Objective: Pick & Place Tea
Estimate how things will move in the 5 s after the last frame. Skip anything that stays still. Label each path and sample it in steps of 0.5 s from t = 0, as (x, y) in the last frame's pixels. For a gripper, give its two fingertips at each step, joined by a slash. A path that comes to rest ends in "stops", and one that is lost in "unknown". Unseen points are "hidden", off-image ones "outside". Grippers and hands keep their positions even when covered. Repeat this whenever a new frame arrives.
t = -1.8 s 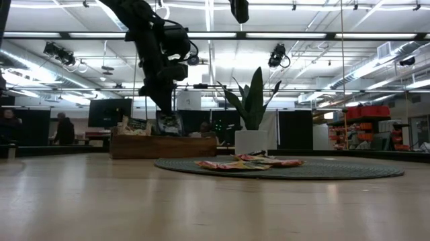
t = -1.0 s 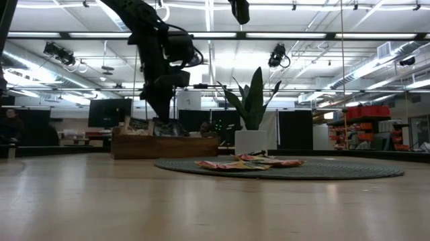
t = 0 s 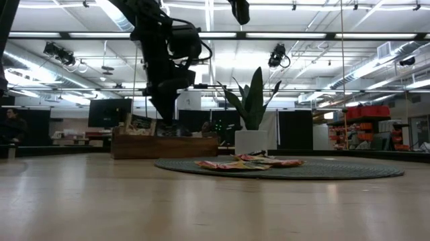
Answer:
dark tea packet: (254, 155) (254, 155) (254, 155) (254, 155) (254, 155) (254, 153) (251, 146) (249, 138) (248, 116) (229, 25) (213, 3)
yellow and red tea packet: (232, 165) (232, 165) (232, 165) (232, 165) (232, 165) (232, 165) (229, 165) (226, 165) stops
round grey placemat: (279, 168) (279, 168) (279, 168) (279, 168) (279, 168) (279, 168) (276, 168) (273, 169) stops
robot's left gripper: (169, 124)/(169, 124) (165, 124)/(169, 125) (162, 98)/(169, 96) (167, 42)/(178, 28) (169, 32)/(178, 14) (169, 32)/(178, 14) (169, 32)/(179, 14) (167, 34)/(177, 17) (166, 36)/(177, 20) (191, 4)/outside outside
robot's right gripper: outside outside outside/(201, 7) (249, 95)/(260, 100) (249, 128)/(269, 137) (248, 147)/(266, 153) (250, 155)/(263, 159) (259, 155)/(259, 155) (246, 119)/(247, 119) (229, 13)/(229, 13) (228, 3)/(228, 3)

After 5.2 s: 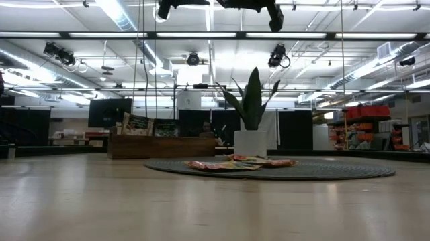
dark tea packet: (207, 1) hidden (205, 13) (178, 68) (177, 110) (179, 112) (188, 103) (173, 104) (164, 116) (166, 123) (167, 127)
robot's left gripper: (210, 3)/outside outside outside (185, 69)/(185, 69) (182, 109)/(182, 109) (183, 110)/(183, 110) (196, 99)/(196, 99) (171, 103)/(171, 103) (171, 110)/(171, 110) (170, 120)/(170, 120) (172, 126)/(172, 126)
robot's right gripper: (226, 1)/(226, 1) (223, 0)/(223, 0) outside/(239, 1) outside outside outside outside outside outside outside outside/(253, 0)

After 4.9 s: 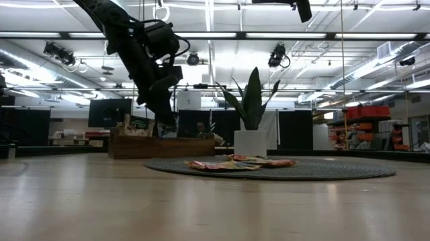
robot's left gripper: (172, 124)/(172, 124) (169, 129)/(169, 129) (166, 130)/(170, 130) (165, 125)/(171, 124) (162, 88)/(168, 84) (158, 62)/(164, 50) (151, 65)/(156, 51) stops
robot's right gripper: outside/(252, 0) outside/(253, 2) outside/(253, 3) outside/(253, 3) (251, 4)/(257, 19) (246, 65)/(245, 80) (246, 141)/(230, 136) (246, 173)/(228, 163) (241, 171)/(238, 170) (246, 149)/(231, 147) (256, 173)/(239, 168)

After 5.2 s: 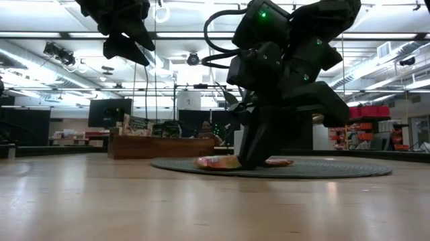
yellow and red tea packet: (226, 163) (214, 111) (169, 8) hidden hidden hidden (179, 3) hidden hidden hidden hidden
robot's left gripper: (148, 65)/(153, 50) (161, 40)/(166, 13) (165, 10)/outside (158, 2)/outside (154, 5)/outside outside outside outside outside outside outside
robot's right gripper: (254, 174)/(248, 172) (233, 111)/(233, 111) (188, 13)/(188, 13) outside outside outside outside outside outside outside outside

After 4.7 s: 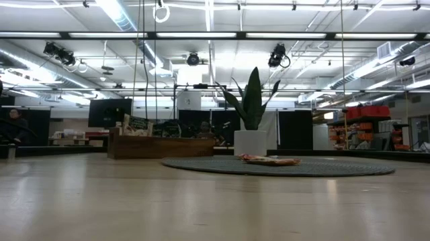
yellow and red tea packet: hidden hidden hidden hidden hidden hidden hidden hidden (193, 32) (187, 83) (184, 117)
robot's left gripper: outside outside outside outside outside outside outside outside (193, 32)/(193, 32) (185, 87)/(185, 87) (184, 112)/(184, 112)
robot's right gripper: outside outside outside outside outside outside outside outside outside/(220, 8) (213, 29)/(213, 30) (208, 30)/(208, 30)

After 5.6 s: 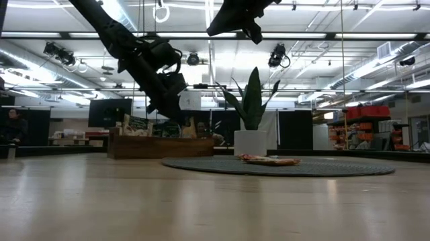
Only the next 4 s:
yellow and red tea packet: (187, 130) (189, 132) (191, 135) (191, 137) stops
robot's left gripper: (184, 123)/(184, 123) (184, 125)/(186, 125) (182, 126)/(188, 124) (179, 126)/(187, 124) (185, 78)/(192, 74) (180, 60)/(187, 53) (182, 59)/(189, 51) stops
robot's right gripper: (209, 31)/(209, 31) (209, 31)/(209, 31) (208, 31)/(209, 32) (211, 34)/(211, 34) (256, 94)/(260, 98) (264, 119)/(266, 126) (275, 141)/(275, 143) (276, 161)/(276, 159) (283, 172)/(282, 171)

